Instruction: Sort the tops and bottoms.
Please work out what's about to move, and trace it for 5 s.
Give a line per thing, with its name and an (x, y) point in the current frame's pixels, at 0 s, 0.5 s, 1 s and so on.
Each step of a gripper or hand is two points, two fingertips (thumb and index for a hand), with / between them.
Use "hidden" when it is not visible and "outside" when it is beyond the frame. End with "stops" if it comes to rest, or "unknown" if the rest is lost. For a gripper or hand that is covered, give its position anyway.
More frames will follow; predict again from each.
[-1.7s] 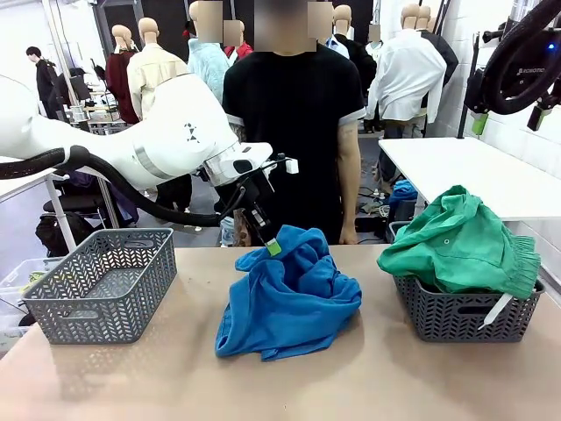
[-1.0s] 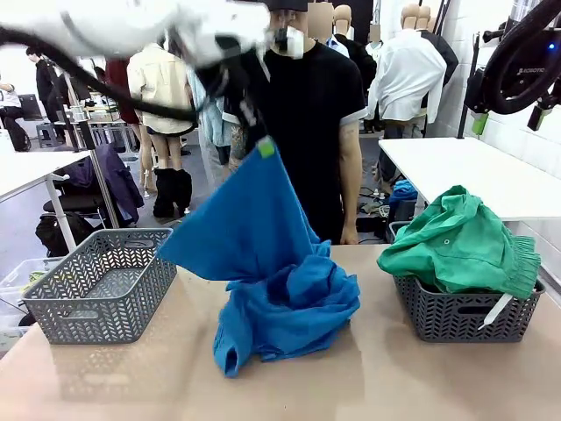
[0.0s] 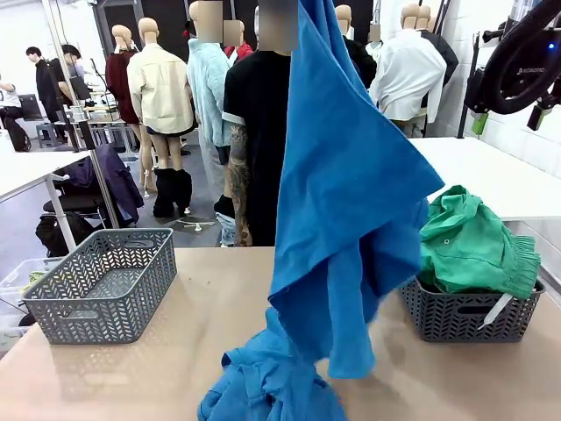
blue shirt: (344, 197) (320, 198) (319, 186) (322, 186) (321, 186) (320, 186) (302, 178) (271, 164) (241, 151) (210, 137) (160, 126)
hand on the left: (250, 252)/(243, 262) (250, 251)/(243, 262) (228, 245)/(218, 248) (157, 207)/(145, 209) (118, 187)/(105, 192) (121, 186)/(108, 193) (125, 183)/(115, 190) (128, 181)/(119, 187) (130, 178)/(122, 184) (133, 175)/(126, 181) outside

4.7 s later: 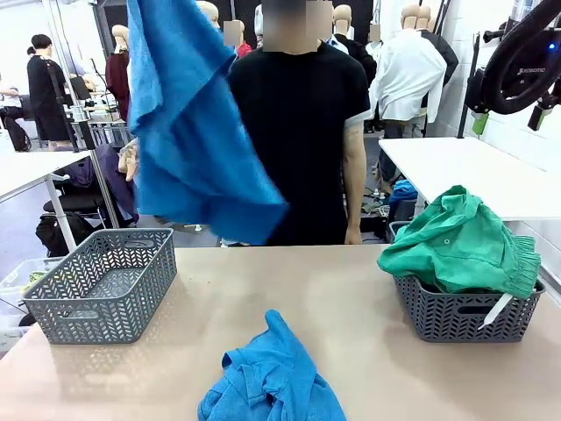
blue shirt: (198, 132) (134, 123) (215, 136) (179, 168) (143, 200) (112, 232) (103, 262) (101, 271) stops
hand on the left: (134, 174)/(128, 180) outside (137, 171)/(131, 178) (133, 170)/(132, 177) (130, 169)/(132, 176) (127, 167)/(133, 175) stops
robot's left gripper: outside outside outside outside (77, 59)/(76, 59) (74, 136)/(73, 136) (87, 196)/(87, 196) (100, 219)/(97, 219) (102, 216)/(85, 213) (106, 217)/(82, 213) (90, 201)/(64, 192)

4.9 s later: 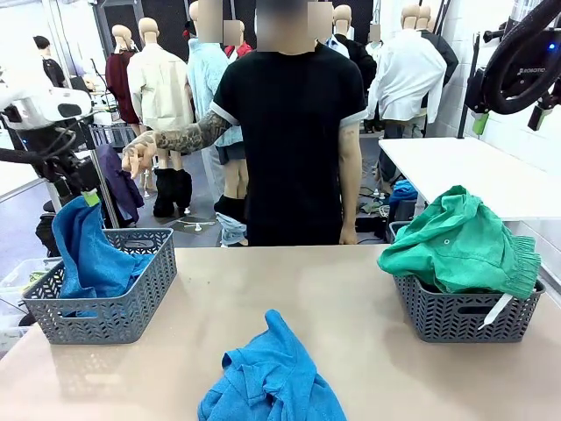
hand on the left: (124, 168)/(132, 177) (124, 167)/(131, 177) (127, 170)/(135, 181) (153, 201)/(160, 211) (215, 239)/(214, 250) (249, 252)/(243, 262) stops
robot's left gripper: (95, 205)/(70, 197) (60, 179)/(30, 173) (51, 179)/(20, 174) (52, 178)/(22, 174) (42, 174)/(10, 170) outside outside outside stops
robot's right gripper: (535, 129)/(482, 132) (535, 129)/(482, 132) (535, 129)/(482, 132) (535, 129)/(482, 132) (535, 129)/(482, 132) (535, 129)/(483, 132) (525, 121)/(474, 125) (415, 106)/(383, 118) (352, 160)/(335, 180) (360, 153)/(342, 172) (305, 221)/(291, 245)

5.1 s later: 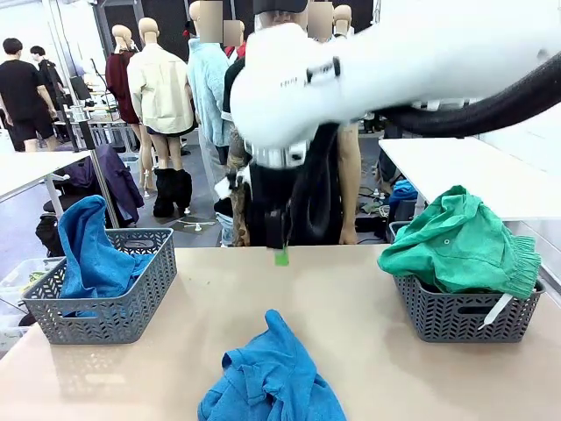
blue trousers: (271, 381) (271, 381) (271, 382) (272, 386) (272, 389) (274, 390) (282, 382) (289, 374) (323, 316) (330, 206) (301, 156)
robot's right gripper: (300, 238)/(285, 262) (287, 292)/(271, 316) (279, 320)/(260, 341) (289, 338)/(271, 365) (290, 348)/(276, 372) (286, 358)/(281, 367) (288, 356)/(286, 359) (298, 322)/(296, 325) (317, 221)/(314, 223) (322, 66)/(317, 68) (301, 43)/(297, 45)

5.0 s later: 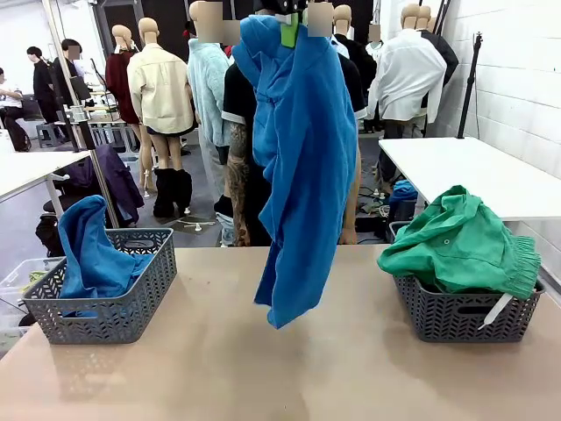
blue trousers: (301, 156) (298, 149) (296, 142) (300, 141) (304, 141) (305, 143) (301, 150) (289, 157) (273, 165) (242, 170) (211, 174)
hand on the left: (249, 252)/(243, 262) (214, 237)/(214, 247) (179, 223)/(186, 232) (154, 202)/(160, 211) (129, 182)/(133, 189) (115, 170)/(119, 177) (119, 172)/(124, 179) (126, 169)/(130, 176) (133, 165)/(138, 172) (136, 163)/(140, 171) (140, 162)/(142, 171)
robot's right gripper: (301, 43)/(297, 45) (301, 39)/(297, 41) (302, 34)/(299, 35) (300, 38)/(296, 40) (300, 36)/(297, 37) (300, 36)/(297, 37) (300, 36)/(297, 37) (300, 36)/(297, 37) (265, 46)/(261, 47) (203, 65)/(200, 66) (202, 65)/(199, 67)

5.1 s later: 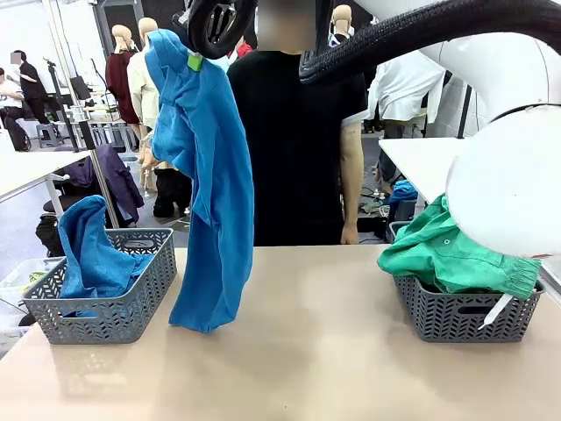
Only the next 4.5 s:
blue trousers: (205, 175) (203, 177) (177, 157) (157, 181) (161, 206) (158, 215) (151, 224) (143, 234) (142, 247) (140, 261)
robot's right gripper: (202, 67)/(199, 68) (199, 69)/(196, 71) (180, 53)/(178, 55) (151, 101)/(149, 103) (160, 136)/(158, 137) (161, 131)/(159, 133) (154, 131)/(152, 134) (137, 168)/(135, 170) (142, 213)/(140, 214) (142, 213)/(141, 215)

